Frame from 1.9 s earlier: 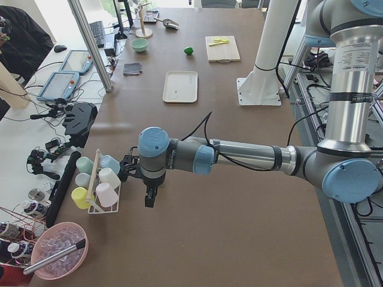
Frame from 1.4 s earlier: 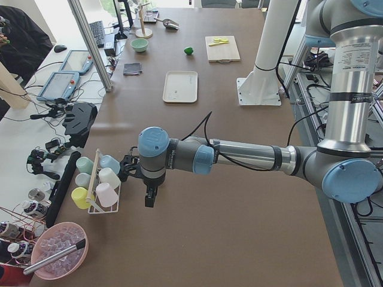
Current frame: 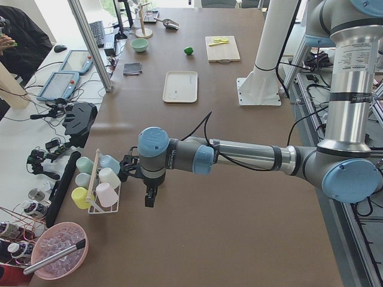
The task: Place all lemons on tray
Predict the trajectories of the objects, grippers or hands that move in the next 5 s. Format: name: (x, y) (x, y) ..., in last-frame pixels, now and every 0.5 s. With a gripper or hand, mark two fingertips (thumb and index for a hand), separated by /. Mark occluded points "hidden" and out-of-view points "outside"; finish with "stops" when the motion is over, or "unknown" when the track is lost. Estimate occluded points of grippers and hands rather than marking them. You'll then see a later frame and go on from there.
hand on the left: (11, 38)/(16, 44) (21, 35)/(27, 41) (31, 31)/(37, 38) (30, 30)/(37, 37) (19, 32)/(26, 38) (14, 34)/(19, 39) (12, 35)/(18, 40) (13, 35)/(20, 42) (15, 37)/(22, 44) (16, 39)/(24, 47) (17, 39)/(25, 47)
robot's left gripper: (151, 203)/(156, 182) (150, 202)/(155, 180) (146, 199)/(152, 178) (143, 198)/(150, 177) (140, 194)/(149, 174) (142, 183)/(148, 163) (147, 173)/(151, 154) (145, 170)/(149, 152) stops
robot's right gripper: (189, 5)/(188, 0) (187, 4)/outside (187, 3)/outside (186, 3)/outside (184, 6)/(183, 2) (183, 15)/(182, 10) (182, 25)/(181, 20) (185, 41)/(185, 35) (185, 52)/(185, 46) stops

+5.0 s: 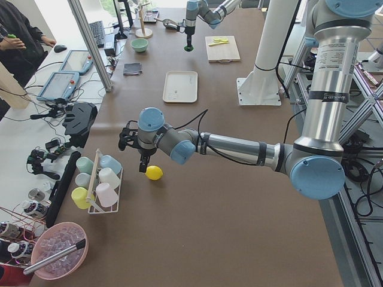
yellow lemon: (154, 173) (154, 173) (154, 173) (154, 173) (154, 170) (155, 166) (155, 162) (160, 131) (165, 99) (170, 88) (174, 89)
green lime: (189, 48) (189, 43) (188, 41) (187, 42) (188, 43) (188, 45) (188, 46) (186, 51) (184, 56) hidden hidden
robot's left gripper: (143, 169)/(147, 151) (143, 169)/(147, 152) (145, 177)/(151, 161) (149, 180)/(155, 165) (147, 178)/(154, 164) (148, 177)/(154, 165) (149, 168)/(154, 158) (146, 131)/(148, 121) (159, 99)/(159, 90) (170, 90)/(169, 81) (176, 92)/(175, 83)
robot's right gripper: (186, 51)/(186, 48) (187, 45)/(187, 42) (185, 43)/(186, 40) (185, 45)/(185, 42) (185, 48)/(186, 45) (186, 50)/(186, 47) (186, 50)/(186, 47) (186, 52)/(187, 48) (182, 58)/(183, 55) (175, 67)/(176, 63) (178, 73)/(178, 69)

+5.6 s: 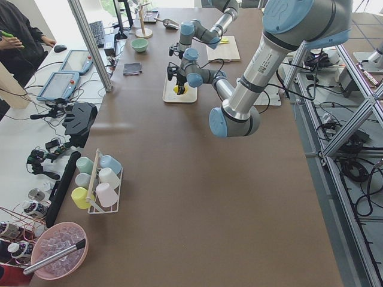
hand on the left: (16, 38)/(23, 46) (17, 39)/(24, 47) (18, 40)/(26, 48) (19, 41)/(27, 49) (19, 41)/(27, 50) (20, 42)/(27, 50) (20, 42)/(27, 50) (19, 41)/(27, 50) (19, 41)/(26, 49) (13, 42)/(20, 51) (10, 39)/(15, 47)
robot's left gripper: (178, 95)/(177, 87) (178, 95)/(177, 85) (176, 94)/(175, 83) (159, 101)/(161, 90) (146, 119)/(150, 107) (136, 146)/(141, 133) (134, 179)/(143, 163) (139, 201)/(148, 182) (142, 206)/(149, 185) (143, 205)/(149, 185) (146, 202)/(152, 181)
robot's right gripper: (180, 77)/(181, 72) (179, 79)/(180, 75) (177, 77)/(178, 70) (169, 64)/(170, 58) (164, 52)/(165, 46) (165, 39)/(164, 32) (175, 23)/(174, 17) (185, 14)/(185, 9) (190, 12)/(190, 8) (190, 11)/(190, 7) (190, 8)/(191, 4)

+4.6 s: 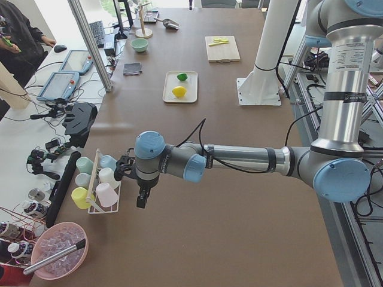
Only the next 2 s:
hand on the left: (11, 42)/(19, 51) (10, 38)/(14, 46) (10, 35)/(13, 41) (11, 33)/(15, 37) (12, 31)/(17, 34)

